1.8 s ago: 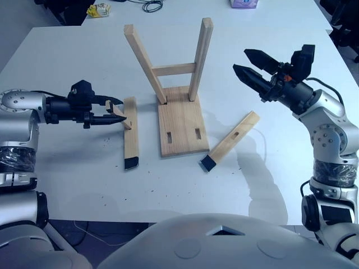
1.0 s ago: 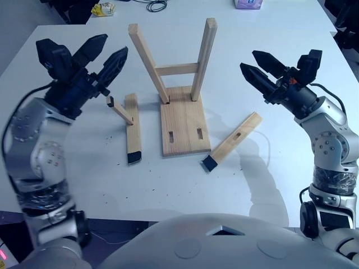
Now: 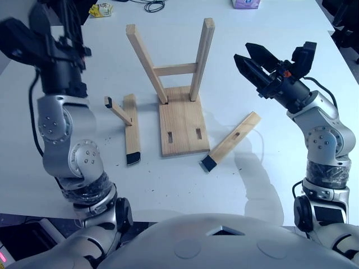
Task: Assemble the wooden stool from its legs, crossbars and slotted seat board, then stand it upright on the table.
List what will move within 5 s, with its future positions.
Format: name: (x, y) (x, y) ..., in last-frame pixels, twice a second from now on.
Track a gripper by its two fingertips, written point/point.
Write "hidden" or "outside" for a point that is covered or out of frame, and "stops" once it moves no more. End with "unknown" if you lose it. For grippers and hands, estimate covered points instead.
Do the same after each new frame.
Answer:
wooden leg with crossbar: (129, 125) (129, 125) (129, 125) (129, 125) (129, 125) (129, 125) (129, 125) (129, 125) (129, 125) (116, 122) (89, 29)
left gripper: (37, 2)/(66, 0) (112, 81)/(129, 78) (67, 21)/(91, 15) (58, 21)/(82, 15) (98, 63)/(117, 61) (79, 48)/(110, 45) (110, 119)/(136, 119) (121, 133)/(140, 133) (123, 131)/(141, 129) (109, 129)/(125, 129) (87, 41)/(105, 37)
right gripper: (246, 44)/(234, 55) (242, 43)/(231, 54) (241, 45)/(229, 56) (238, 44)/(227, 55) (238, 44)/(227, 54) (249, 57)/(237, 66) (257, 69)/(244, 75) (254, 58)/(242, 64) (245, 56)/(233, 62) (248, 56)/(234, 58) (239, 25)/(225, 33)

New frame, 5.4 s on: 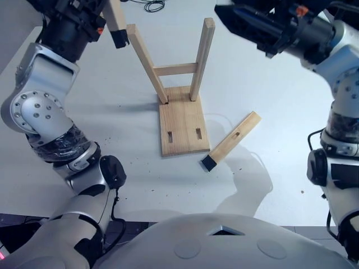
wooden leg with crossbar: (107, 4) (169, 14) (187, 28) (190, 39) (193, 42) (190, 42) (194, 38) (208, 58) (219, 92) (222, 105) (220, 98)
left gripper: (87, 0)/(112, 0) (167, 1)/(182, 21) (184, 32)/(196, 57) (182, 61)/(193, 85) (183, 67)/(194, 89) (183, 65)/(195, 87) (162, 72)/(171, 96) (132, 79)/(143, 89) (93, 87)/(105, 77) (63, 103)/(72, 86) (68, 107)/(77, 92)
right gripper: (227, 0)/(215, 7) (247, 0)/(238, 2) (239, 1)/(235, 12) (218, 6)/(225, 29) (205, 13)/(217, 37) (204, 12)/(209, 29) (210, 8)/(211, 21) (218, 36)/(218, 50) (220, 79)/(222, 97) (219, 94)/(224, 111) (218, 87)/(222, 103)

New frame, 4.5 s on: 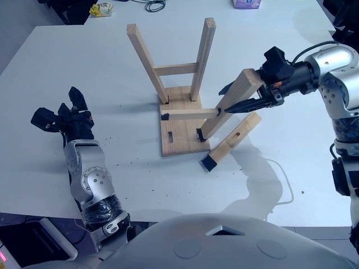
wooden leg with crossbar: (222, 105) (220, 98) (219, 97) (219, 99) (220, 100) (221, 101) (219, 104) (211, 106) (207, 105) (208, 108) (211, 114)
wooden seat board with two legs: (177, 95) (177, 95) (177, 95) (177, 95) (177, 95) (177, 95) (178, 94) (176, 93) (174, 92) (173, 95) (171, 101)
left gripper: (63, 103)/(72, 86) (68, 107)/(77, 92) (70, 111)/(78, 96) (70, 113)/(78, 97) (70, 115)/(79, 99) (69, 116)/(78, 100) (68, 114)/(77, 97) (74, 103)/(84, 87) (83, 93)/(95, 78) (88, 91)/(100, 77) (90, 92)/(102, 78)
right gripper: (219, 94)/(224, 111) (218, 87)/(222, 103) (217, 85)/(221, 101) (217, 87)/(220, 104) (218, 88)/(222, 104) (219, 89)/(223, 105) (218, 92)/(220, 108) (210, 94)/(213, 111) (206, 94)/(208, 110) (207, 97)/(211, 114) (210, 104)/(216, 121)

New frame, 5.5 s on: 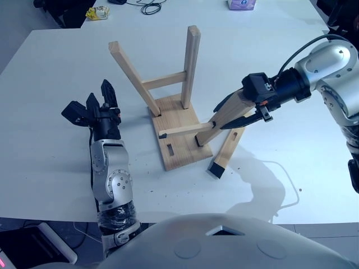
wooden leg with crossbar: (214, 119) (211, 118) (208, 119) (205, 121) (203, 121) (199, 122) (189, 119) (168, 112) (161, 102) (163, 101) (172, 98)
wooden seat board with two legs: (170, 107) (168, 108) (165, 108) (164, 108) (163, 107) (160, 106) (156, 97) (147, 91) (141, 92) (144, 91) (153, 87)
left gripper: (92, 92)/(105, 79) (100, 90)/(113, 78) (102, 89)/(116, 77) (104, 89)/(117, 77) (105, 89)/(119, 77) (120, 86)/(135, 76) (114, 92)/(130, 82) (109, 98)/(125, 89) (101, 104)/(118, 97) (114, 114)/(132, 113) (125, 106)/(142, 108)
right gripper: (213, 112)/(220, 128) (210, 110)/(217, 126) (207, 111)/(214, 127) (204, 113)/(211, 129) (201, 113)/(208, 129) (197, 114)/(204, 130) (202, 112)/(204, 134) (201, 113)/(200, 139) (206, 97)/(200, 126) (235, 75)/(220, 98) (244, 89)/(237, 115)

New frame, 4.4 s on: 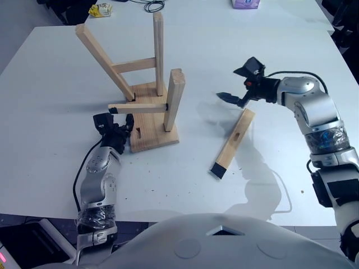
wooden leg with crossbar: (161, 102) (170, 99) (179, 96) stops
slotted wooden leg: (231, 144) (231, 144) (231, 144) (232, 144) (239, 137) (243, 127) (243, 123) (242, 123) (241, 123) hidden hidden
wooden seat board with two legs: (142, 92) (151, 88) (160, 84) stops
left gripper: (112, 115)/(130, 114) (123, 108)/(140, 109) (133, 100)/(149, 104) (128, 97)/(144, 100) (104, 99)/(123, 95) (94, 102)/(113, 96) (86, 105)/(105, 97) (75, 107)/(93, 97) (64, 109)/(81, 96) outside outside
right gripper: (233, 72)/(217, 94) (243, 86)/(234, 111) (252, 100)/(251, 128) (240, 126)/(245, 157) (233, 147)/(234, 177) (246, 128)/(239, 153) (252, 118)/(241, 136) (253, 125)/(241, 137) (255, 132)/(241, 137) outside outside

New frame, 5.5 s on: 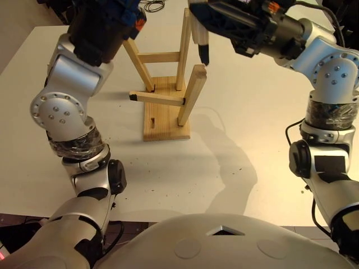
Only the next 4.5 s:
wooden leg with crossbar: (181, 95) (181, 95) (181, 95) (181, 95) (181, 95) (181, 95) (181, 95) (189, 93) (203, 89) (210, 86)
slotted wooden leg: (198, 14) (182, 26) (174, 34) (171, 35) (166, 32) (141, 20) (109, 35) (116, 90) (134, 106) (146, 113)
left gripper: (123, 0)/(151, 0) (161, 0)/(180, 6) (183, 4)/(194, 19) (185, 5)/(192, 24) (176, 3)/(185, 19) (134, 3)/(148, 12) (95, 30)/(110, 35) (129, 82)/(136, 97) (145, 96)/(153, 111) (155, 102)/(165, 117)
right gripper: (196, 0)/(190, 6) (202, 36)/(199, 57) (204, 55)/(205, 81) (203, 56)/(204, 82) (203, 46)/(205, 74) (241, 21)/(239, 40) (306, 0)/(293, 0) (315, 0)/(302, 0) (307, 0)/(293, 0) (306, 0)/(292, 0)

